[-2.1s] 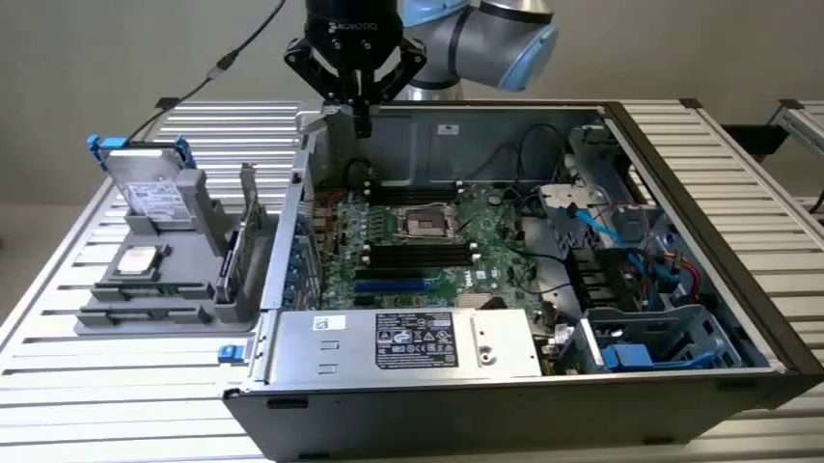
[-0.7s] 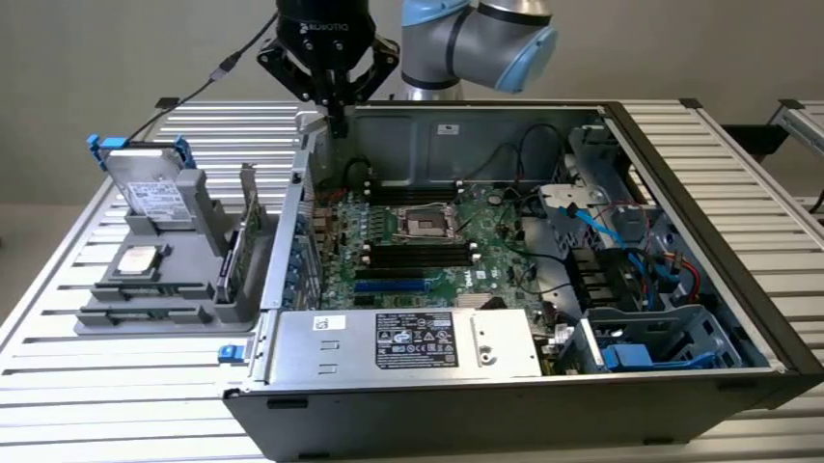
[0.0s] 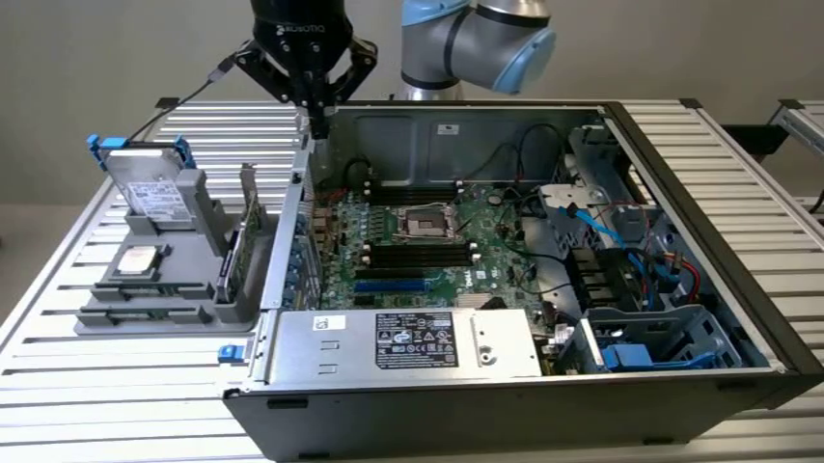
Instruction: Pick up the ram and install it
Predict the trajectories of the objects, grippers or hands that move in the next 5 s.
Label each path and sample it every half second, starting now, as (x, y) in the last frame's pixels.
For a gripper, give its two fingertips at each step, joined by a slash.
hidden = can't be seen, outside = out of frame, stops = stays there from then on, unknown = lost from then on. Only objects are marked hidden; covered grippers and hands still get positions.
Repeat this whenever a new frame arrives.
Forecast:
gripper: (322, 133)/(321, 133) (304, 134)/(304, 134) (285, 134)/(285, 134) (266, 135)/(265, 135) (254, 135)/(254, 135) (248, 136)/(248, 136) (236, 136)/(236, 136) (215, 138)/(215, 138) (192, 141)/(192, 141) (174, 145)/(174, 145) (161, 151)/(161, 151)

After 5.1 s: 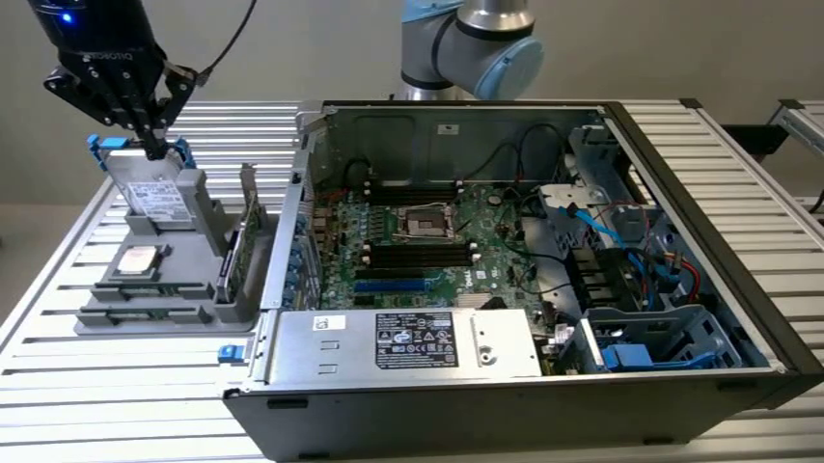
gripper: (159, 153)/(158, 153) (148, 158)/(148, 158) (137, 166)/(137, 166) (127, 176)/(127, 176) (120, 190)/(120, 190) (116, 205)/(116, 205) (119, 214)/(118, 214) (122, 220)/(122, 220) stops

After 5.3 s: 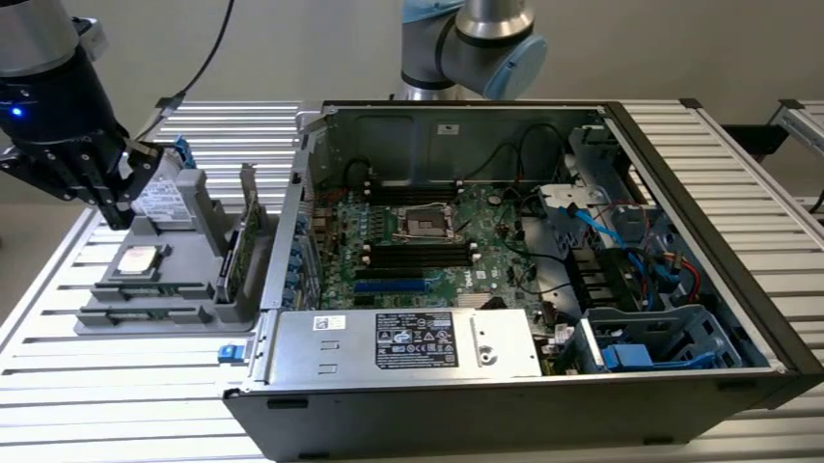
gripper: (123, 222)/(123, 222) (122, 223)/(122, 223) (123, 227)/(123, 227) (124, 230)/(124, 230) (126, 232)/(125, 232) (127, 234)/(127, 234) (128, 235)/(128, 235) (129, 236)/(129, 236) (130, 239)/(129, 239) stops

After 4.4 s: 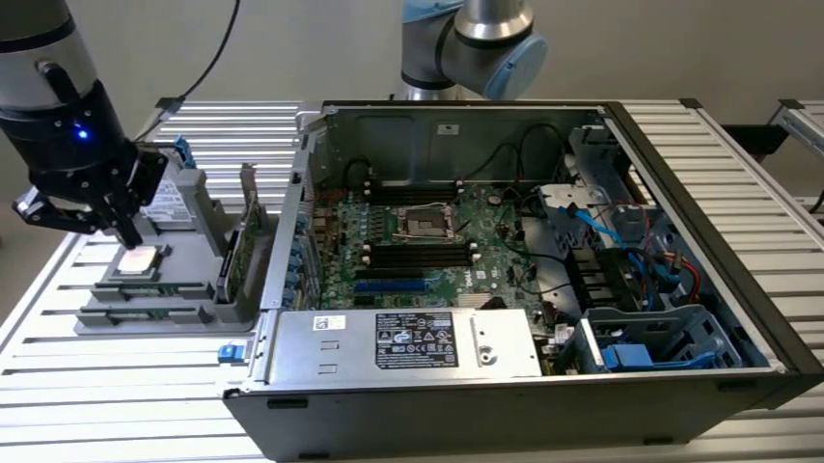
gripper: (130, 241)/(130, 241) (131, 244)/(130, 244) (132, 247)/(131, 247) (133, 250)/(133, 250) (133, 252)/(133, 252) (133, 254)/(133, 254) (129, 255)/(128, 255) (120, 256)/(120, 257) (114, 259)/(113, 260) (108, 264)/(108, 264) (107, 264)/(105, 266)

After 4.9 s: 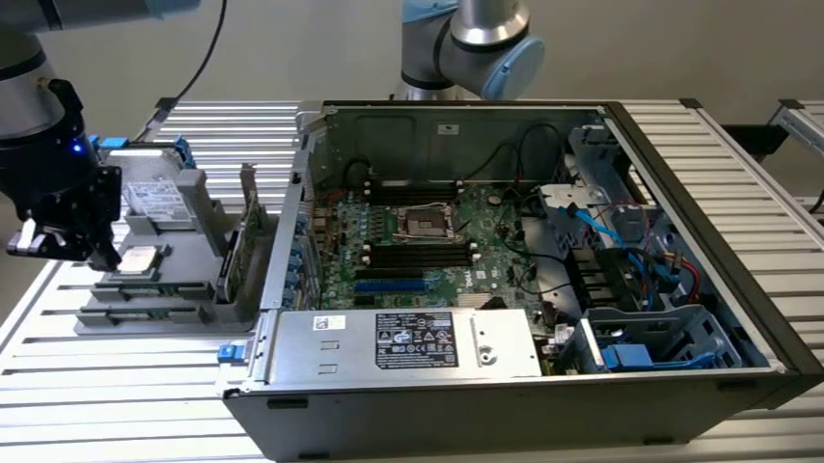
gripper: (106, 265)/(106, 265) (112, 258)/(101, 273) (113, 264)/(102, 279) (115, 269)/(105, 284) (118, 275)/(109, 289) (121, 281)/(114, 295) (124, 287)/(117, 302) (129, 292)/(122, 306) (135, 295)/(129, 310) (142, 299)/(137, 314) (147, 303)/(141, 318)

